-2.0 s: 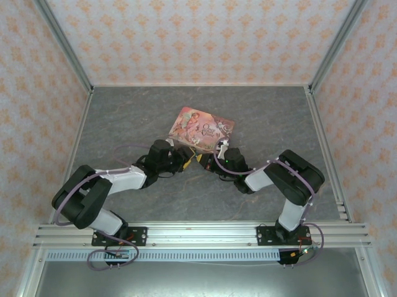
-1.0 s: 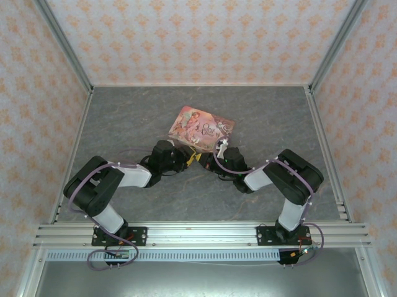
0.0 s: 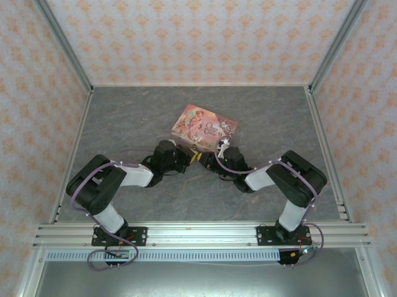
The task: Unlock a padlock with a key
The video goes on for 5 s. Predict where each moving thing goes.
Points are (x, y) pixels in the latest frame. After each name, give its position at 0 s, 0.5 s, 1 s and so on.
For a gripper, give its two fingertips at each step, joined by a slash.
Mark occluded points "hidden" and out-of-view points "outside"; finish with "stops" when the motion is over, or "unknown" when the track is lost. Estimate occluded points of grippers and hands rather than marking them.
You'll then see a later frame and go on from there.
robot's left gripper: (197, 155)/(197, 155) (197, 155)/(197, 155) (196, 156)/(196, 156) (197, 157)/(197, 157) (197, 157)/(197, 157) (198, 157)/(198, 157) (198, 156)/(198, 156) (197, 155)/(197, 155) (197, 155)/(197, 155) (192, 160)/(197, 153) (170, 157)/(179, 148)
robot's right gripper: (197, 157)/(199, 157) (205, 159)/(212, 157) (204, 169)/(210, 160) (204, 167)/(207, 159) (199, 161)/(201, 156) (199, 158)/(200, 156) (200, 157)/(200, 157) (199, 156)/(199, 156) (198, 157)/(198, 156) (198, 158)/(198, 158) (196, 161)/(197, 161)

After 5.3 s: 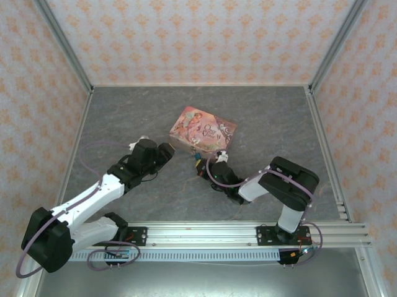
pink storybook box: (202, 132) (202, 132) (203, 131) (196, 129) (195, 130) stops
small silver key: (198, 161) (190, 163) (189, 158) (197, 155) hidden hidden hidden hidden (197, 161) (198, 162) (200, 161)
robot's left gripper: (162, 160)/(172, 151) (156, 141)/(169, 133) (167, 134)/(180, 127) (167, 145)/(179, 139) (168, 152)/(180, 146) stops
robot's right gripper: (196, 163)/(197, 163) (197, 161)/(204, 164) (203, 150)/(212, 153) (215, 135)/(224, 136) (211, 151)/(220, 148) (200, 150)/(208, 148) (197, 150)/(205, 147) (197, 150)/(203, 148) (199, 152)/(203, 151) (202, 154)/(203, 153) (205, 152)/(205, 152)

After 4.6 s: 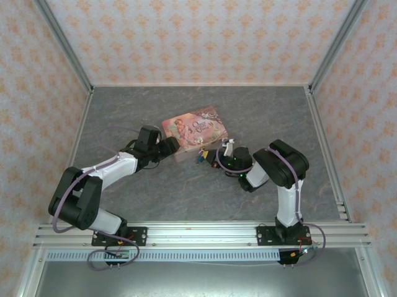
small silver key: (198, 163) (201, 161) (205, 157) (204, 157) (203, 157) (202, 157) (201, 156) (199, 157) (198, 157) (199, 157) (201, 155)
robot's right gripper: (203, 154)/(203, 154) (206, 151)/(206, 151) (209, 147)/(209, 147) (209, 148)/(209, 148) (203, 150)/(203, 150) (205, 151)/(211, 151) (200, 146)/(206, 146) (200, 147)/(203, 146) (202, 148)/(203, 148) (204, 149)/(204, 149) (207, 146)/(207, 146)

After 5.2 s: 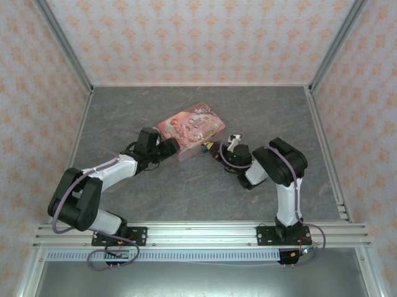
small teal padlock: (205, 150) (209, 154) (215, 167) (222, 190) stops
small silver key: (202, 154) (206, 158) (213, 173) (220, 196) stops
robot's left gripper: (166, 153)/(178, 147) (161, 155)/(174, 148) (141, 148)/(157, 141) (135, 154)/(151, 147) (132, 156)/(150, 150) (126, 153)/(145, 148) (111, 150)/(135, 143) (113, 144)/(137, 140) (117, 139)/(141, 137) (118, 142)/(140, 141) (121, 134)/(142, 133)
robot's right gripper: (208, 145)/(208, 145) (214, 143)/(214, 143) (215, 161)/(215, 161) (221, 185)/(221, 185) (219, 174)/(227, 172) (240, 156)/(257, 154) (259, 150)/(283, 148) (269, 152)/(292, 151) (269, 145)/(292, 146) (264, 136)/(286, 136) (267, 134)/(289, 135)

